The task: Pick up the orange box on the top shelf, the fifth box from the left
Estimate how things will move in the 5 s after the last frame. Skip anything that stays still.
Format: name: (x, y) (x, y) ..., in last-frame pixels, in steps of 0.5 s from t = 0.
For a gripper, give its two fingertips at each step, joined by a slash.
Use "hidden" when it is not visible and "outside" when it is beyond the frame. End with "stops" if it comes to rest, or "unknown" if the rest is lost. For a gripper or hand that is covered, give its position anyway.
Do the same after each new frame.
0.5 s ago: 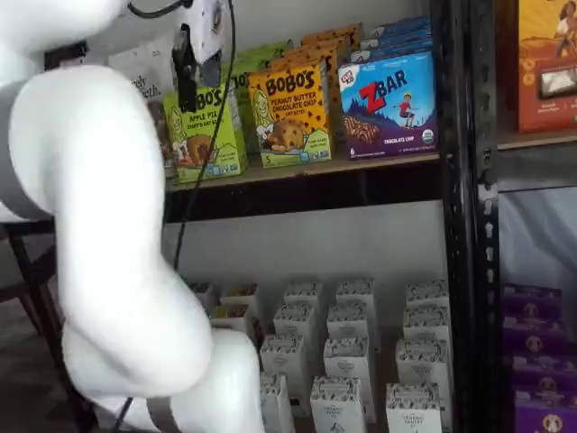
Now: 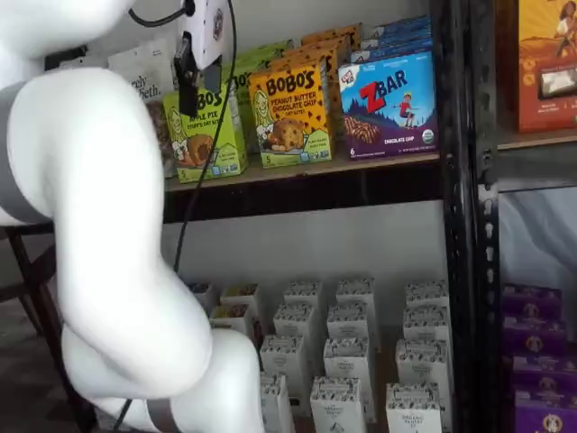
gripper: (191, 112)/(213, 90) (210, 98)/(230, 72) (237, 84)/(255, 54) (255, 80)/(270, 48) (270, 84)/(283, 54) (282, 86)/(294, 54) (288, 87)/(299, 58) (293, 87)/(303, 61) (294, 91)/(304, 70) (296, 94)/(307, 75) (299, 100)/(309, 81)

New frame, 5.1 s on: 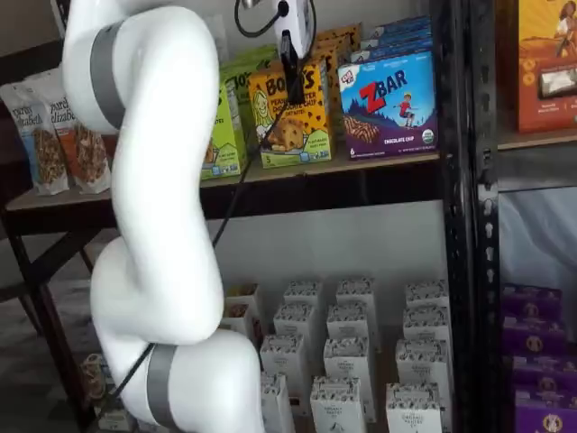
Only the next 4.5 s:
gripper: (299, 101)/(309, 82) (300, 103)/(309, 87) (301, 102)/(308, 90) (301, 102)/(308, 88) (300, 102)/(307, 89) (300, 102)/(305, 93) (301, 103)/(306, 93) (300, 103)/(305, 93) (298, 101)/(302, 95) (283, 101)/(288, 94)

